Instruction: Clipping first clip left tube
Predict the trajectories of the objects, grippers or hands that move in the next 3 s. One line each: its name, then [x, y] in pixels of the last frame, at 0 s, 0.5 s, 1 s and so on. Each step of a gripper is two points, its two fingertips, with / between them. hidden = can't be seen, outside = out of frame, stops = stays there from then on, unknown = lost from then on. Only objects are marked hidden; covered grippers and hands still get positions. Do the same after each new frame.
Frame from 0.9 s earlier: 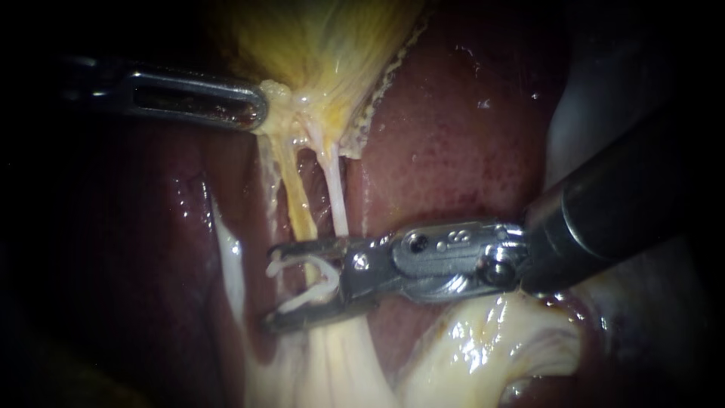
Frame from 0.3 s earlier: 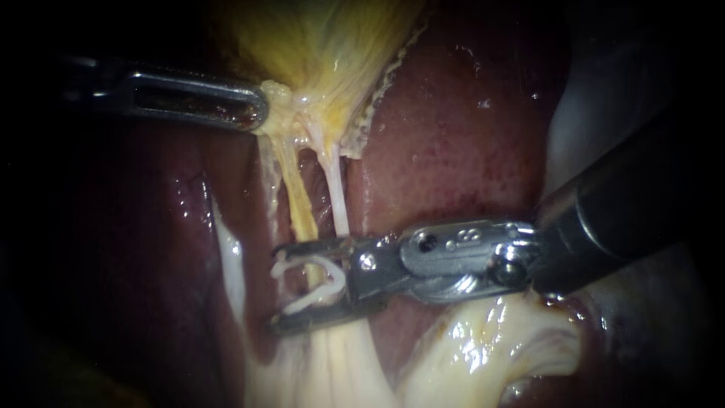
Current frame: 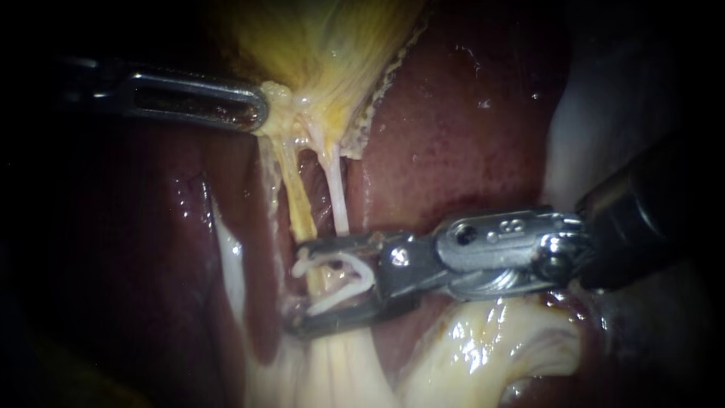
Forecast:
white surgical clip: [338, 281] [357, 269] [361, 250] [343, 241] [304, 281] [298, 292] [300, 289]
yellow tissue tube: [300, 216] [300, 218] [300, 215] [298, 213] [291, 220] [289, 226] [297, 222]
right gripper: [299, 249]/[293, 329] [319, 237]/[313, 315] [330, 228]/[322, 295] [307, 218]/[302, 287] [263, 263]/[264, 329] [256, 274]/[257, 338] [262, 284]/[262, 303]

